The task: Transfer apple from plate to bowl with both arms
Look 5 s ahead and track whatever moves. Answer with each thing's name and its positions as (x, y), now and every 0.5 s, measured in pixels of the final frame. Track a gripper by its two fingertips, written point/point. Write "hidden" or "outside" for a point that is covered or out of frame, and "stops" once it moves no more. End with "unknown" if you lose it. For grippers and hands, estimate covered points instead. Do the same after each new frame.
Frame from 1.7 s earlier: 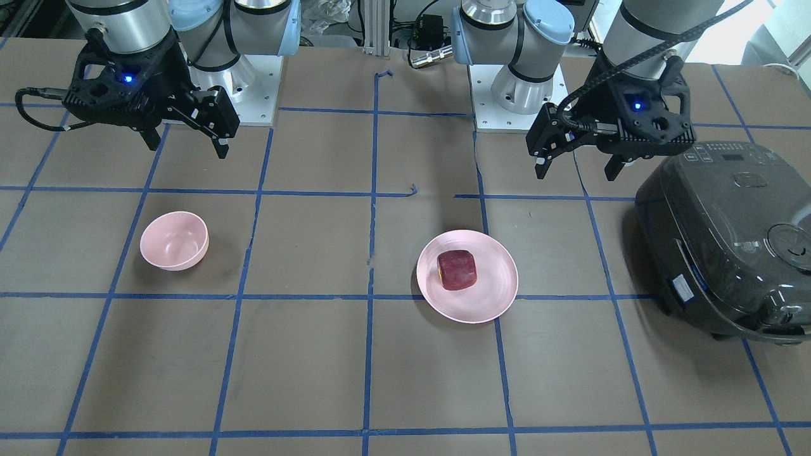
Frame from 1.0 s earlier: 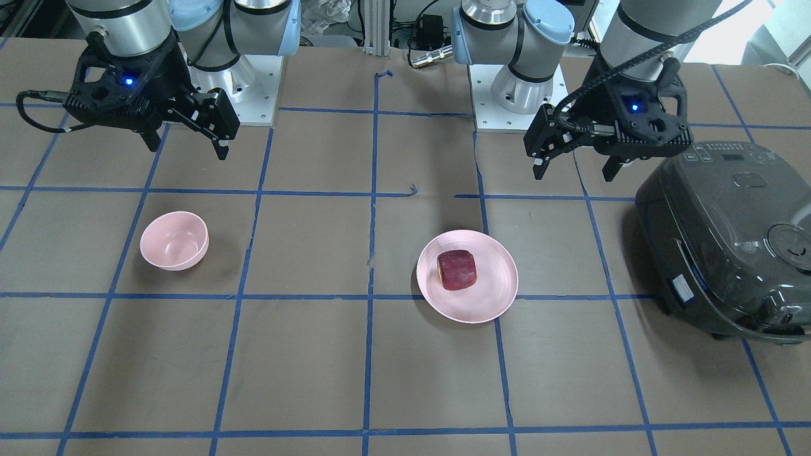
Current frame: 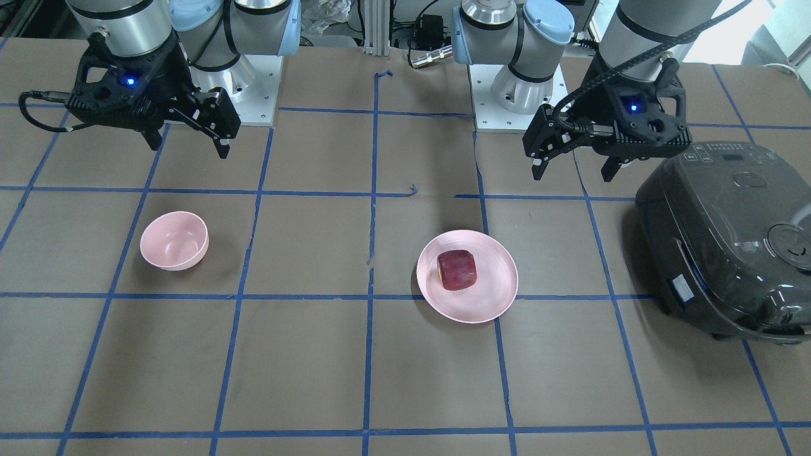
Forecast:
small pink bowl: (174, 241) (174, 241) (174, 241) (174, 241) (174, 241) (174, 241) (174, 241) (174, 241) (174, 241) (178, 242) (229, 237)
robot's left gripper: (601, 177)/(538, 176) (601, 176)/(538, 175) (600, 176)/(537, 175) (600, 179)/(537, 178) (596, 188)/(534, 187) (552, 240)/(498, 243) (507, 261)/(458, 264) (490, 267)/(445, 271) (486, 269)/(442, 273) (484, 267)/(443, 270) (482, 265)/(449, 268)
robot's right gripper: (224, 154)/(162, 147) (223, 154)/(162, 147) (223, 155)/(161, 148) (223, 155)/(161, 148) (220, 158)/(159, 150) (188, 179)/(127, 169) (134, 221)/(78, 218) (157, 243)/(111, 240) (174, 248)/(133, 245) (161, 246)/(154, 246) (172, 234)/(169, 234)

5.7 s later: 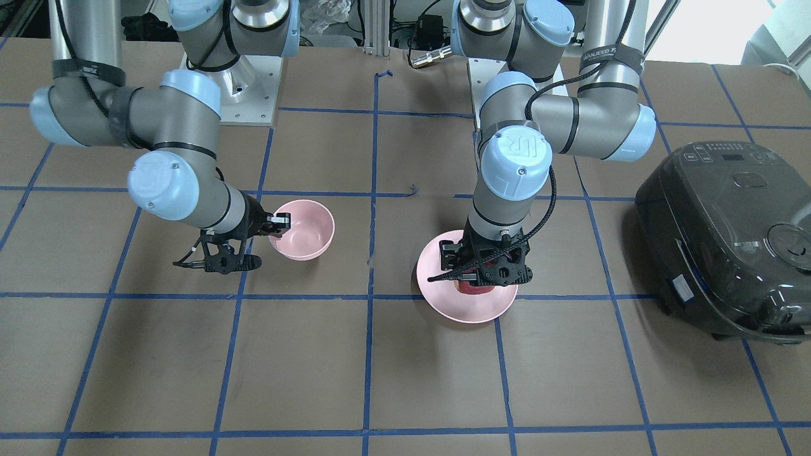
dark red apple: (474, 276) (471, 277) (457, 271) (436, 262) (387, 246) (348, 233) (336, 234) (330, 236) stops
small pink bowl: (302, 229) (327, 230) stops
robot's left gripper: (492, 271)/(457, 274) (489, 273)/(453, 276) (476, 268)/(439, 271) (456, 257)/(419, 261) (404, 242)/(367, 246) (364, 228)/(328, 232) (354, 228)/(319, 232) (345, 232)/(311, 235) (348, 233)/(312, 236) (357, 228)/(311, 230) (408, 233)/(357, 233)
robot's right gripper: (279, 231)/(277, 231) (306, 233)/(304, 233) (316, 231)/(298, 233) (290, 234)/(244, 235) (246, 207)/(194, 206) (230, 179)/(173, 179) (226, 176)/(168, 175) (223, 171)/(163, 170) stops

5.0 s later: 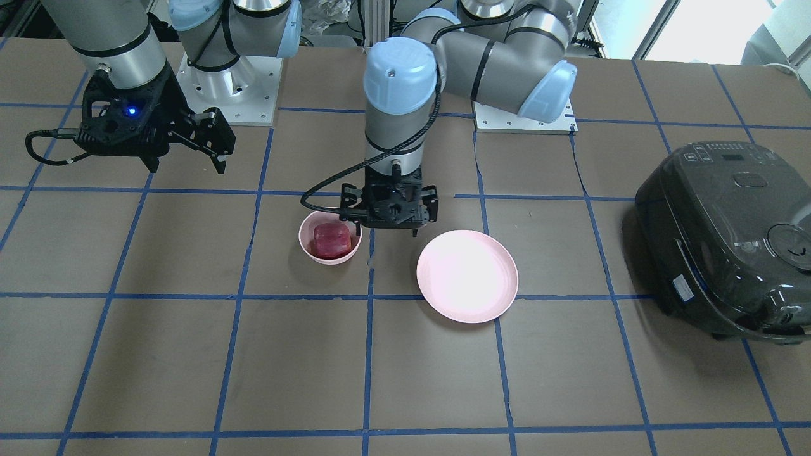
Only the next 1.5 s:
robot's left gripper: (412, 233)/(361, 233) (512, 216)/(456, 215) (554, 186)/(493, 185) (580, 181)/(517, 180)

